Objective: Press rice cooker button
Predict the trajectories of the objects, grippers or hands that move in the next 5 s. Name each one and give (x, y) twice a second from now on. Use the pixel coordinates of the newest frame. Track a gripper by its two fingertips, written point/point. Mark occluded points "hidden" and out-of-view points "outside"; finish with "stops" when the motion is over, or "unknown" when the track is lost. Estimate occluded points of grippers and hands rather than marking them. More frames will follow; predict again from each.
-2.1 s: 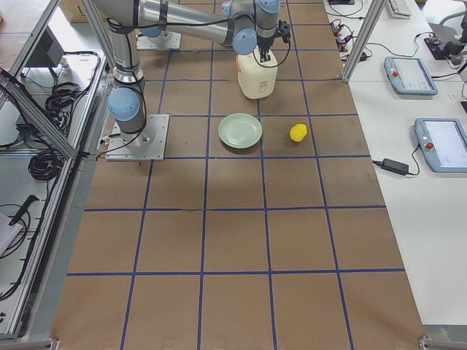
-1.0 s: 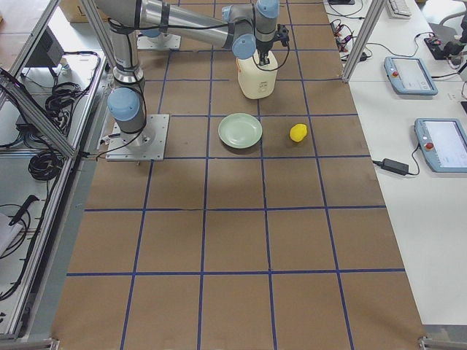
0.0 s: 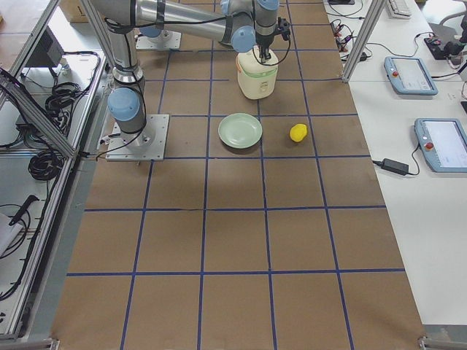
cream rice cooker lid: (258, 57) (256, 48) (254, 39) (252, 32) stops
black robot gripper: (263, 63)/(263, 61) (270, 60)/(270, 58) (277, 57)/(277, 55) (281, 56)/(281, 54) (275, 59)/(275, 57) (271, 57)/(271, 55) (267, 55)/(267, 52) (263, 52)/(263, 50) (261, 55)/(261, 53) (259, 59)/(259, 57) (258, 64)/(258, 62)

